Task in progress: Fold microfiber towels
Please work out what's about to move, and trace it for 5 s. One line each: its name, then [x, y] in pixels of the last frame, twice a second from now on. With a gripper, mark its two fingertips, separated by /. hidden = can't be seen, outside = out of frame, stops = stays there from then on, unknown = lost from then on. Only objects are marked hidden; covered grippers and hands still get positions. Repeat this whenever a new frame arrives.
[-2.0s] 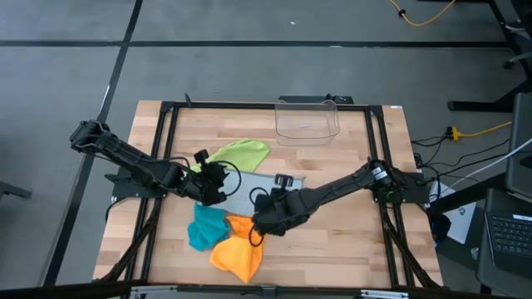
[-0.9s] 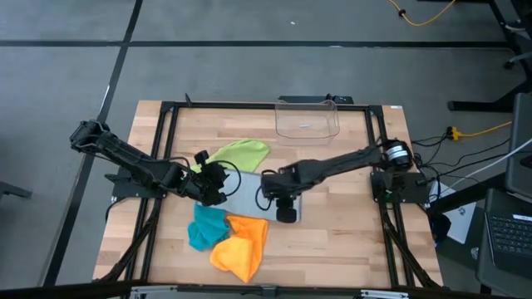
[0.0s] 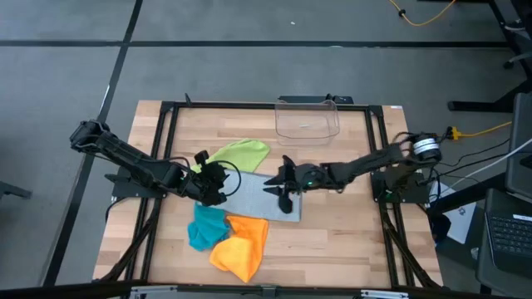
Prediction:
light grey-blue towel: [252, 194] [252, 194] [276, 194] [296, 193] [302, 193] [302, 193] [302, 193] [301, 192] [300, 191] stops
lime green towel: [232, 164] [232, 164] [243, 163] [251, 163] [254, 164] [254, 164] [253, 164] [249, 164] [247, 164] [243, 163] [237, 161]
robot's left gripper: [227, 169]/[229, 174] [227, 169]/[229, 174] [227, 169]/[229, 174] [227, 169]/[229, 174] [227, 169]/[229, 174] [234, 181]/[235, 186] stops
robot's right gripper: [262, 190]/[263, 184] [264, 197]/[265, 192] [302, 196]/[303, 191] [324, 188]/[326, 183] [274, 177]/[278, 172] [262, 169]/[265, 164] [250, 164]/[253, 161] [228, 154]/[231, 151] [217, 141]/[220, 138] [240, 163]/[242, 158] [233, 156]/[233, 155]

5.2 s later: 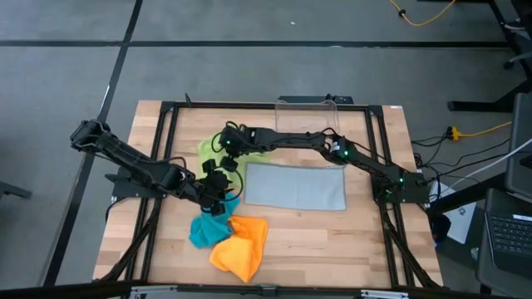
light grey-blue towel: [295, 186] [294, 185] [294, 185] [294, 185] [294, 185] [294, 185] [294, 185] [294, 185] [300, 184] [306, 183] [306, 183]
lime green towel: [234, 159] [225, 153] [214, 143] [209, 139] stops
robot's left gripper: [232, 183]/[234, 189] [232, 183]/[234, 189] [232, 183]/[234, 189] [232, 183]/[233, 189] [232, 186]/[233, 192] [236, 186]/[238, 191] [237, 177]/[239, 182] [238, 172]/[240, 177] stops
robot's right gripper: [227, 148]/[228, 148] [212, 130]/[212, 130] [207, 128]/[208, 126] [223, 127]/[226, 120] [280, 170]/[281, 162] [325, 191]/[327, 183] [339, 202]/[344, 196] [333, 200]/[338, 197] [349, 189]/[355, 186] [308, 205]/[312, 200] [272, 208]/[274, 201]

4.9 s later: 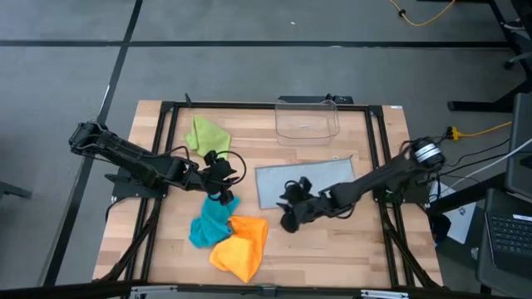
teal towel: [213, 221] [213, 221] [213, 221] [213, 221] [213, 221] [213, 221] [198, 207] [194, 202] [190, 198] stops
orange towel: [241, 248] [241, 248] [241, 248] [241, 248] [239, 252] [237, 257] [219, 235] [216, 228] [214, 222] stops
robot's left gripper: [237, 172]/[239, 177] [248, 180]/[249, 185] [258, 163]/[258, 168] [250, 172]/[250, 177] [229, 163]/[230, 168] [227, 166]/[227, 172] [226, 171]/[226, 177] [226, 170]/[226, 176] [227, 168]/[227, 174] [245, 182]/[244, 187] [263, 184]/[262, 189]
robot's right gripper: [275, 205]/[278, 199] [259, 216]/[261, 209] [267, 210]/[270, 203] [266, 214]/[268, 207] [264, 256]/[262, 249] [256, 267]/[254, 260] [223, 237]/[222, 231] [222, 229]/[222, 222] [284, 222]/[283, 214] [321, 209]/[322, 203] [337, 197]/[337, 196]

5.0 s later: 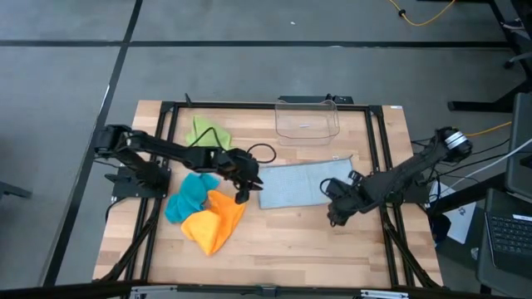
light grey-blue towel: [306, 183] [307, 184] [307, 185] [303, 187] [300, 188] [300, 189] [304, 197] [310, 208] stops
robot's left gripper: [263, 184]/[262, 189] [270, 189]/[271, 194] [271, 210]/[271, 215] [274, 229]/[274, 235] [252, 212]/[252, 218] [241, 193]/[241, 199] [242, 188]/[242, 194] [247, 187]/[247, 192] [249, 187]/[250, 193] [253, 186]/[253, 192] [259, 196]/[258, 203]
robot's right gripper: [337, 197]/[337, 196] [336, 188]/[336, 188] [325, 180]/[325, 180] [307, 171]/[307, 171] [280, 192]/[280, 192] [264, 218]/[265, 218] [293, 248]/[293, 247] [318, 256]/[318, 256] [334, 243]/[334, 243] [338, 250]/[338, 250] [339, 255]/[340, 252]

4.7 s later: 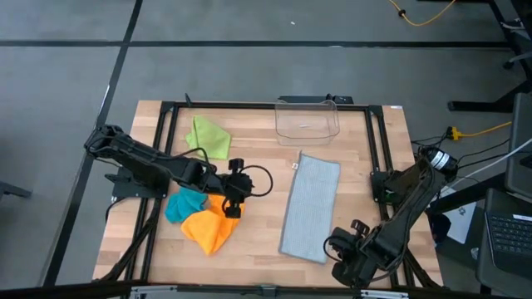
robot's left gripper: [254, 188]/[253, 194] [265, 201]/[264, 210] [281, 213]/[280, 224] [276, 220]/[274, 231] [278, 226]/[275, 236] [285, 221]/[282, 231] [287, 241]/[283, 250] [282, 245]/[277, 254] stops
robot's right gripper: [339, 254]/[339, 254] [338, 256]/[341, 249] [340, 265]/[343, 258] [336, 265]/[339, 257] [337, 267]/[339, 258] [340, 270]/[341, 261] [336, 270]/[335, 261] [326, 268]/[325, 260] stops

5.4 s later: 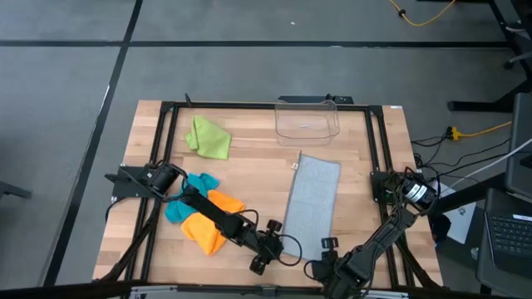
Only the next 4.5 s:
light grey-blue towel: [310, 208] [310, 208] [310, 208] [310, 208] [310, 208] [310, 207] [311, 203] [312, 198] [313, 193] [314, 187]
robot's left gripper: [281, 247]/[278, 256] [281, 247]/[280, 250] [281, 248]/[281, 248] [281, 248]/[281, 248] [280, 245]/[280, 245] [282, 244]/[282, 244] [285, 235]/[285, 235] [290, 220]/[290, 220] [293, 202]/[293, 202] [299, 183]/[299, 183]
robot's right gripper: [324, 269]/[323, 261] [323, 267]/[322, 261] [319, 260]/[319, 259] [318, 258]/[318, 258] [322, 257]/[322, 257] [321, 254]/[321, 254] [324, 243]/[324, 243] [326, 230]/[326, 230] [327, 211]/[327, 211] [338, 187]/[338, 187]

